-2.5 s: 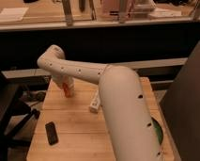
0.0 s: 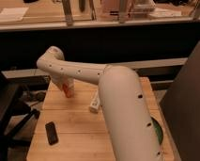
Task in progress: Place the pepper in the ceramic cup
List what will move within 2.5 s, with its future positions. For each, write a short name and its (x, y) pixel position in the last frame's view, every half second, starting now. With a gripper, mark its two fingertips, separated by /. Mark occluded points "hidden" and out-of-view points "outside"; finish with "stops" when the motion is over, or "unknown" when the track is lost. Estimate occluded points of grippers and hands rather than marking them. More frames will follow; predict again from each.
red pepper: (66, 90) (66, 90) (66, 87) (65, 83) (64, 78) (65, 79)
robot's right gripper: (67, 87)/(65, 88) (67, 88)/(65, 89) (66, 85)/(65, 86) (64, 73)/(62, 73) (65, 70)/(60, 72) (70, 69)/(56, 78)

